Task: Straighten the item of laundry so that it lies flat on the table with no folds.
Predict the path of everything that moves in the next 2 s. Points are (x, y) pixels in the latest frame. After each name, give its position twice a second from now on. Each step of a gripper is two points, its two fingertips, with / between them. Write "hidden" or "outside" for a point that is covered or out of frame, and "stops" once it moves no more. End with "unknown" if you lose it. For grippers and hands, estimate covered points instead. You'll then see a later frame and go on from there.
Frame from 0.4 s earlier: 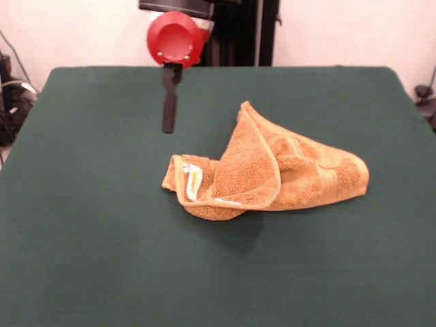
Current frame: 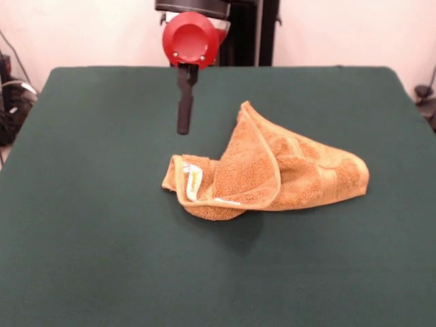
gripper: (180, 131)/(183, 125) (144, 145)/(152, 139) (135, 164)/(145, 157) (139, 168)/(149, 161) (139, 168)/(149, 161)

